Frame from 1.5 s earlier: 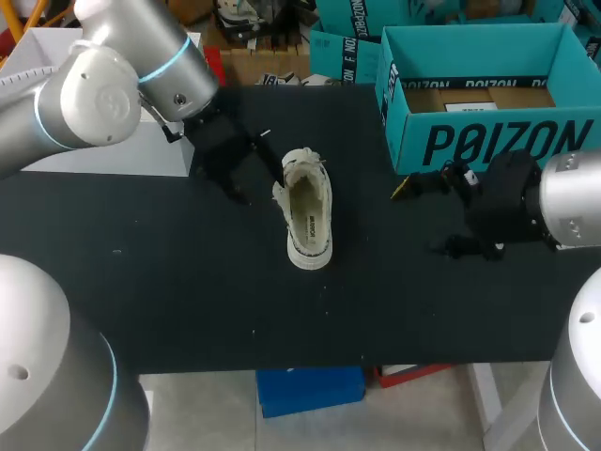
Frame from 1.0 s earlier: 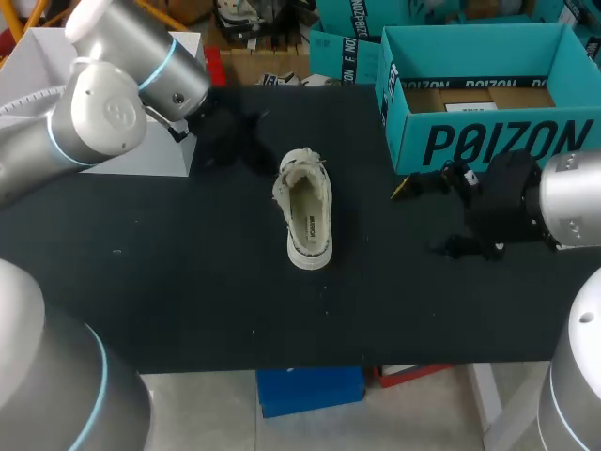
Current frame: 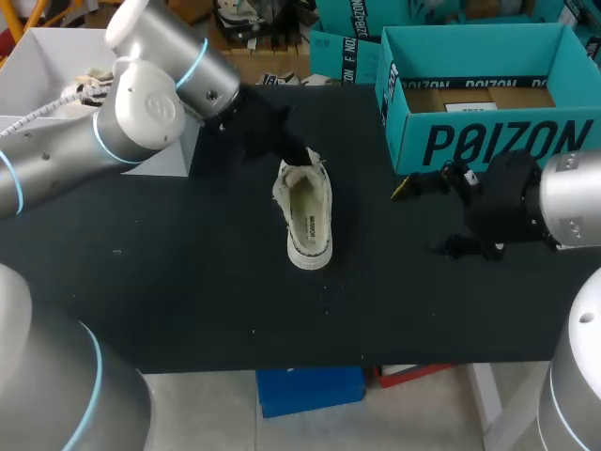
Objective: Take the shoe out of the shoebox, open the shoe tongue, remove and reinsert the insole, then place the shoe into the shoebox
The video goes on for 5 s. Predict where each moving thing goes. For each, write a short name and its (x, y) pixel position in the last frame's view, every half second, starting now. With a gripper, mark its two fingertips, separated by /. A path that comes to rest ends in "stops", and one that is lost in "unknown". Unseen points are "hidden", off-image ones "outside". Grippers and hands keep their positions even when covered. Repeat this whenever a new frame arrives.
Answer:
robot's left gripper: (313, 160)/(313, 160) (294, 173)/(294, 173) (287, 177)/(287, 177) (293, 176)/(293, 176) (299, 182)/(299, 182) (304, 177)/(304, 177) (286, 165)/(286, 165) (308, 174)/(308, 174) (303, 187)/(303, 187) (289, 169)/(289, 169) (272, 153)/(257, 165)

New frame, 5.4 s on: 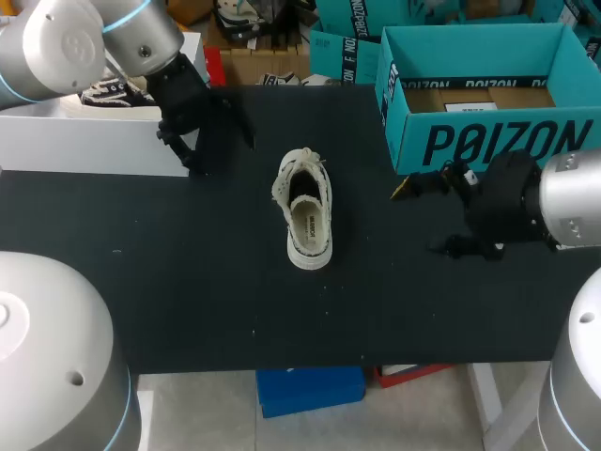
robot's left gripper: (253, 143)/(213, 168) (218, 142)/(174, 166) (214, 147)/(169, 171) stops
robot's right gripper: (397, 196)/(427, 239) (397, 196)/(427, 239) (397, 195)/(431, 233) (381, 180)/(427, 196) (367, 172)/(413, 165) (358, 169)/(403, 150) (336, 169)/(383, 151) (320, 178)/(366, 162) (322, 181)/(366, 168) (323, 189)/(365, 177) (322, 198)/(363, 188)

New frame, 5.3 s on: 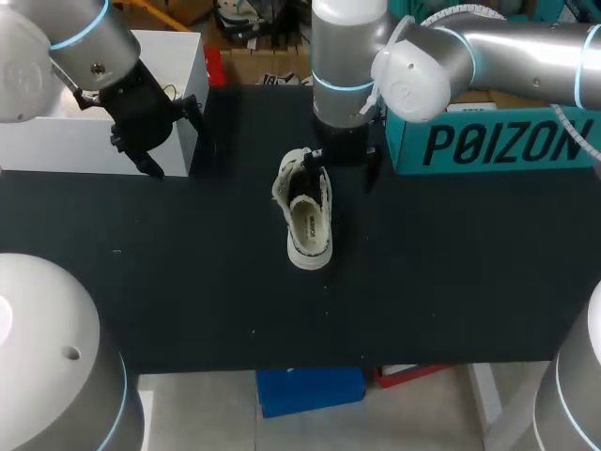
black and white canvas shoe: (304, 208) (308, 208) (312, 208) (316, 203) (322, 189) (346, 148) (386, 89) (426, 63) (464, 55) (482, 58) (487, 67)
robot's right gripper: (322, 202)/(363, 191) (327, 209)/(348, 204) (337, 207)/(338, 207) (337, 207)/(338, 207) (341, 191)/(342, 191) (360, 133)/(360, 133) (392, 65)/(392, 64) (433, 38)/(433, 38) (470, 30)/(470, 29) (489, 32)/(489, 31) (491, 49)/(491, 48)

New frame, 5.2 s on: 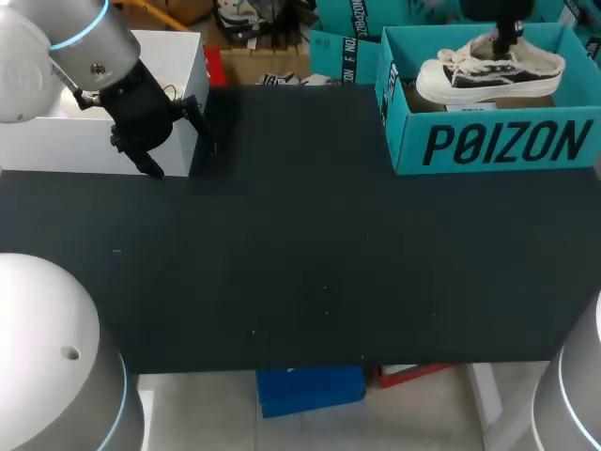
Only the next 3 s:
black and white canvas shoe: (489, 71) (490, 89) (490, 107) (485, 115) (481, 122) stops
robot's right gripper: (493, 55)/(493, 54) (495, 75)/(495, 75) (492, 95)/(492, 95) (485, 110)/(485, 110) (482, 120)/(481, 119) (481, 122)/(481, 122) (485, 119)/(482, 103)

